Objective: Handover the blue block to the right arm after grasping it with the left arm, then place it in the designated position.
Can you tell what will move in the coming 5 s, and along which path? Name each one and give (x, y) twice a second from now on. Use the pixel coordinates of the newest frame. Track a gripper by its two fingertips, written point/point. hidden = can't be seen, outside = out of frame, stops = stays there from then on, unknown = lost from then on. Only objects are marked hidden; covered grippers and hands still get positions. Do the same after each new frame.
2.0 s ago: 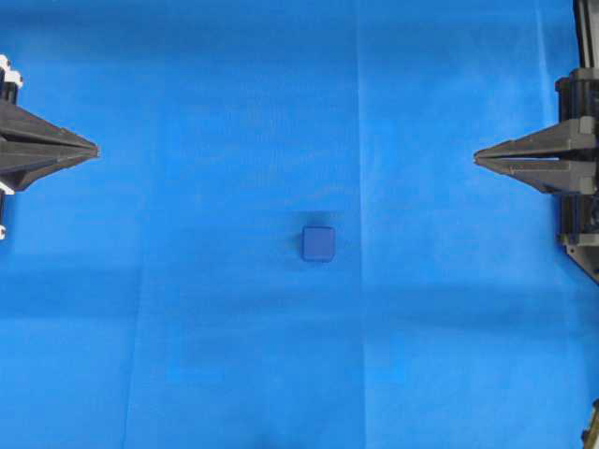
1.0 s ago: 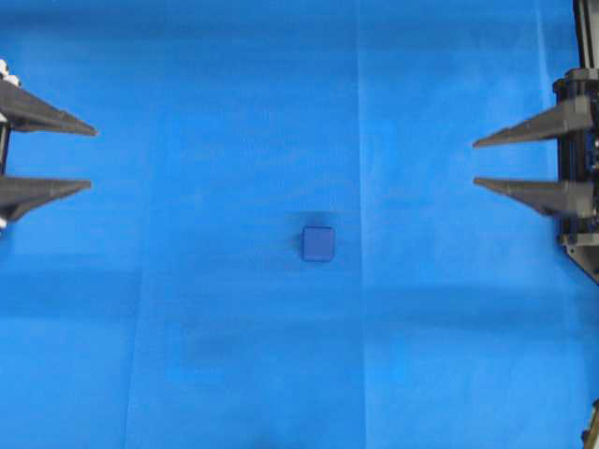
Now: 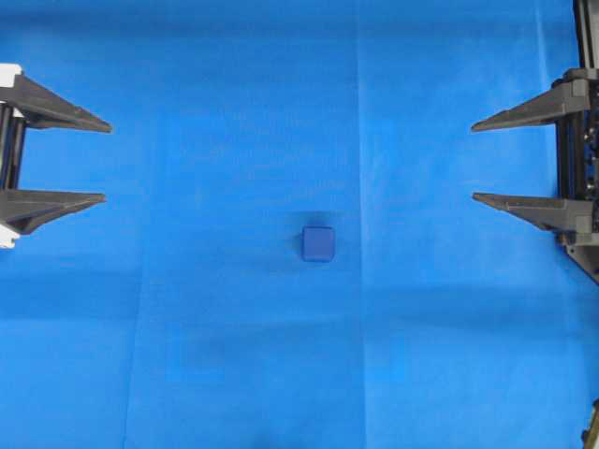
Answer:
robot's left gripper: (109, 119)/(96, 206) (202, 126)/(194, 212) (327, 132)/(324, 220) (359, 137)/(357, 225) (352, 160)/(350, 242) (343, 174)/(340, 252) (344, 175)/(342, 253) (345, 174)/(342, 253) (345, 174)/(342, 253) (346, 197)/(343, 271) (339, 215)/(336, 281)
robot's right gripper: (486, 208)/(478, 118) (485, 207)/(477, 117) (486, 206)/(478, 115) (485, 206)/(477, 116) (485, 206)/(478, 115) (484, 206)/(476, 115) (481, 206)/(474, 116) (477, 207)/(470, 117) (478, 206)/(470, 116) (473, 207)/(466, 118) (466, 209)/(459, 121)

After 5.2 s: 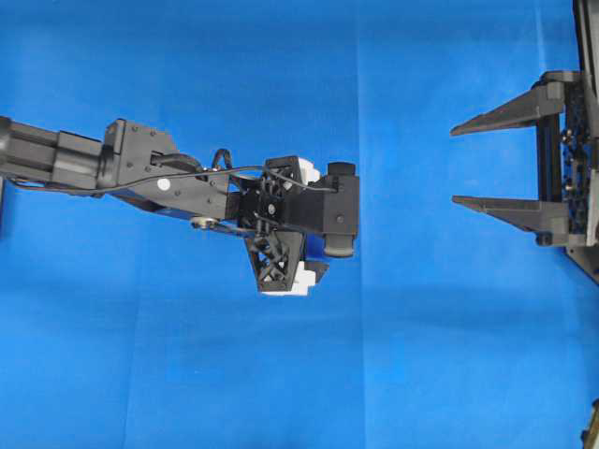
blue block: (318, 243) (318, 243) (318, 242) (314, 235) (304, 223) (302, 200) (299, 185) (297, 181) (295, 180) (281, 174) (259, 166)
robot's left gripper: (335, 217)/(333, 281) (328, 222)/(326, 282) (331, 231)/(330, 264) (330, 230)/(329, 264) (320, 216)/(319, 253) (322, 187)/(320, 232) (318, 168)/(316, 215) (317, 167)/(315, 215) (318, 166)/(316, 214) (306, 158)/(303, 207) (268, 145)/(265, 195)

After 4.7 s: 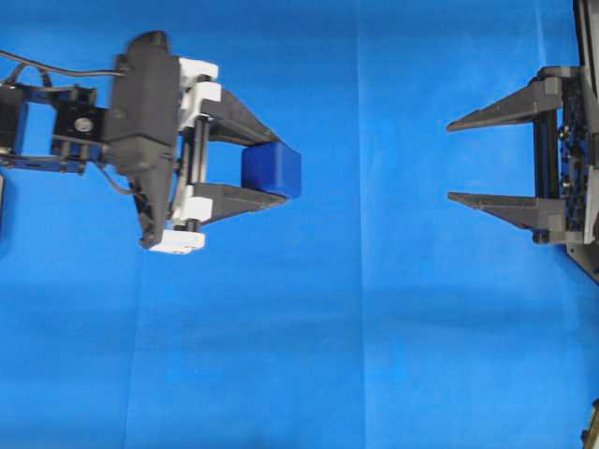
blue block: (271, 169) (249, 163) stops
robot's left gripper: (289, 153)/(286, 202) (265, 143)/(262, 193) stops
robot's right gripper: (459, 207)/(452, 118) (456, 207)/(450, 118) (456, 208)/(449, 119) (456, 217)/(455, 124) (451, 211)/(464, 142) (448, 205)/(464, 150) (446, 207)/(461, 151) (447, 207)/(462, 152) (447, 207)/(462, 152) (447, 207)/(462, 152) (412, 209)/(421, 154)

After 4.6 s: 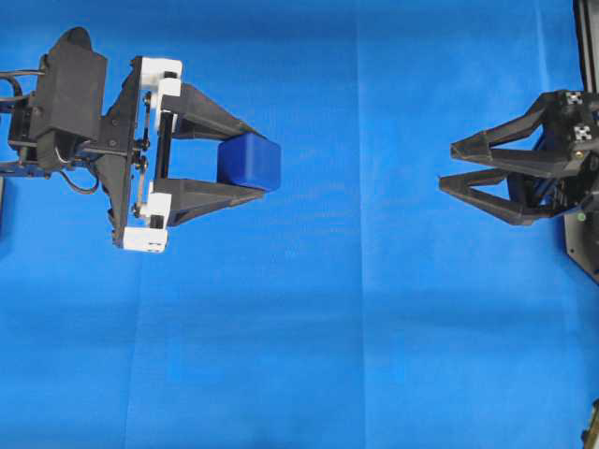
blue block: (249, 163) (249, 163) (249, 163) (249, 162) (249, 161) (251, 162) (254, 162) (284, 162) (348, 159) (378, 162) (383, 168)
robot's left gripper: (266, 143)/(262, 193) (266, 143)/(262, 193) (266, 143)/(262, 192) (265, 143)/(262, 193) (265, 141)/(262, 191) (269, 145)/(266, 195) (274, 131)/(268, 220) (262, 134)/(254, 223) (214, 127)/(204, 217) stops
robot's right gripper: (447, 207)/(462, 152) (393, 211)/(398, 156) (300, 213)/(289, 162) (251, 212)/(233, 162) (246, 195)/(235, 169) (248, 194)/(236, 169) (247, 191)/(236, 165) (279, 194)/(269, 170) (359, 192)/(355, 171) (374, 194)/(370, 174) (374, 197)/(369, 165)

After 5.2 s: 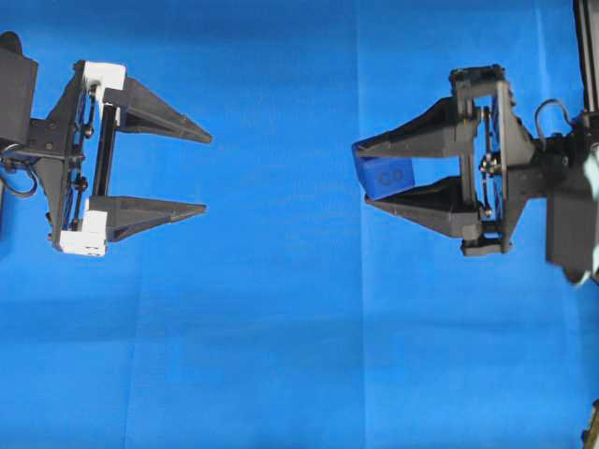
blue block: (384, 169) (385, 171) (386, 173) (387, 175) (387, 175) (387, 175) (391, 178) (401, 183) (404, 184) (399, 188) (367, 205)
robot's right gripper: (373, 197)/(369, 161) (373, 196)/(369, 159) (373, 196)/(370, 160) (373, 197)/(370, 160) (373, 197)/(370, 161) (373, 197)/(370, 161) (375, 199)/(371, 164) (387, 206)/(385, 173) (387, 206)/(385, 174) (387, 207)/(385, 174) (350, 225)/(349, 195)

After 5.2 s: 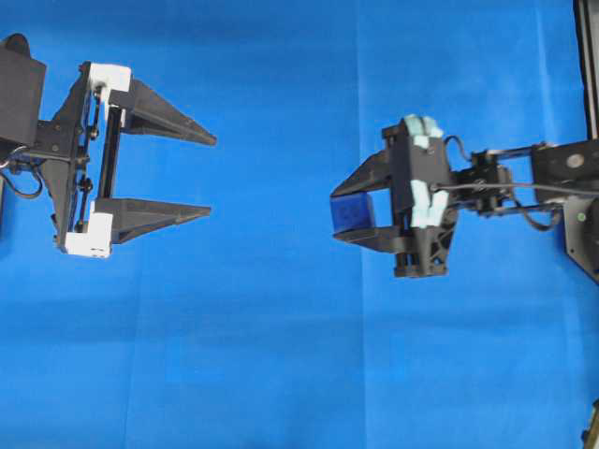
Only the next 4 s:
blue block: (352, 212) (327, 228) (316, 234) (311, 236) (317, 234) stops
robot's right gripper: (337, 232)/(336, 204) (310, 247)/(310, 221) (300, 250)/(302, 227) (295, 254)/(297, 232) (294, 254)/(297, 231) (295, 265)/(301, 211) (327, 251)/(328, 186) (389, 229)/(383, 153) (399, 222)/(392, 145)

